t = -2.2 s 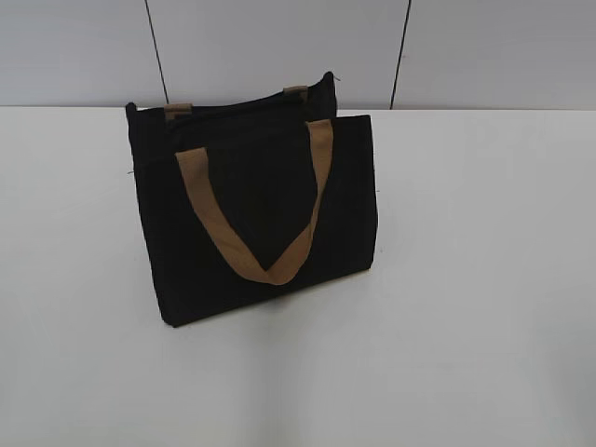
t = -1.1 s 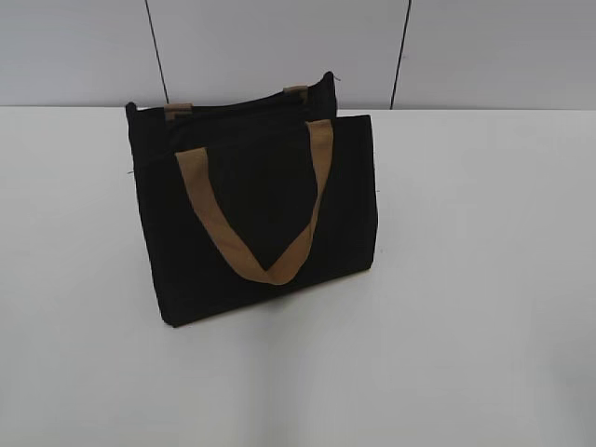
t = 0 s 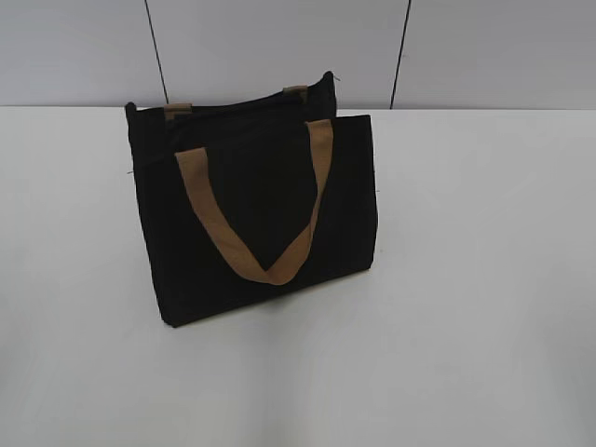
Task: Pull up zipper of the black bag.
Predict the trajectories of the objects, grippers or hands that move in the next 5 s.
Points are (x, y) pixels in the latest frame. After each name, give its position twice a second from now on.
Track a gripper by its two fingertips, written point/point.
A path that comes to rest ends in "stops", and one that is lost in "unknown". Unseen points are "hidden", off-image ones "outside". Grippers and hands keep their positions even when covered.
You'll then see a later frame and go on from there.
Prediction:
metal zipper pull: hidden hidden hidden hidden hidden hidden hidden hidden hidden (143, 155) (123, 145)
robot's left gripper: outside outside (38, 180)/(68, 208) (66, 186)/(92, 213) (115, 215)/(130, 245) (140, 205)/(152, 230) (154, 214)/(165, 239) (167, 214)/(177, 237) (174, 227)/(182, 245) (162, 215)/(163, 217) (131, 174)/(132, 175)
robot's right gripper: outside outside outside outside outside outside outside outside outside (581, 36)/outside (459, 1)/outside

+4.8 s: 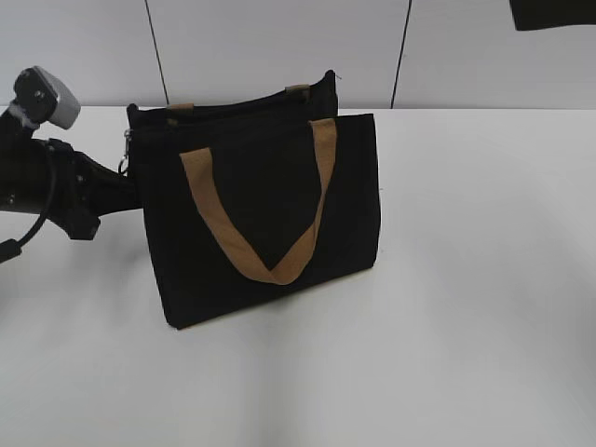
metal zipper pull: (125, 154) (121, 135) (143, 134) (136, 132) hidden hidden hidden hidden hidden (174, 120) (247, 105)
robot's left gripper: (142, 195)/(143, 197) (114, 155)/(115, 157) (102, 134)/(103, 136) (90, 129)/(92, 131) (90, 129)/(92, 130) (92, 129)/(94, 131) (97, 131)/(98, 133) (100, 132)/(101, 134) (84, 180)/(85, 182) (46, 189)/(47, 190) (40, 190)/(41, 191)
robot's right gripper: (524, 11)/outside (364, 4)/outside (204, 75)/(237, 60) (136, 135)/(166, 121) (129, 148)/(156, 138) (131, 153)/(157, 143) (131, 146)/(157, 137) (142, 142)/(148, 140) (154, 148)/(159, 146) (192, 141)/(197, 139) (264, 123)/(268, 122)

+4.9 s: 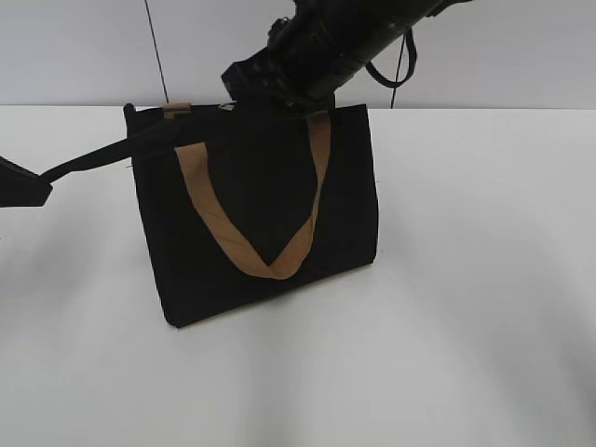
metal zipper pull: (228, 107) (307, 98) (328, 98) (320, 103) (315, 106) stops
robot's left gripper: (41, 190)/(42, 192) (39, 189)/(40, 190) (39, 191)/(40, 192) (35, 189)/(49, 203) outside/(23, 161) outside outside outside outside stops
robot's right gripper: (241, 126)/(246, 125) (324, 120)/(328, 119) (356, 106)/(357, 105) (356, 75)/(384, 68) (407, 59)/(437, 42) (561, 43)/outside outside outside outside outside outside

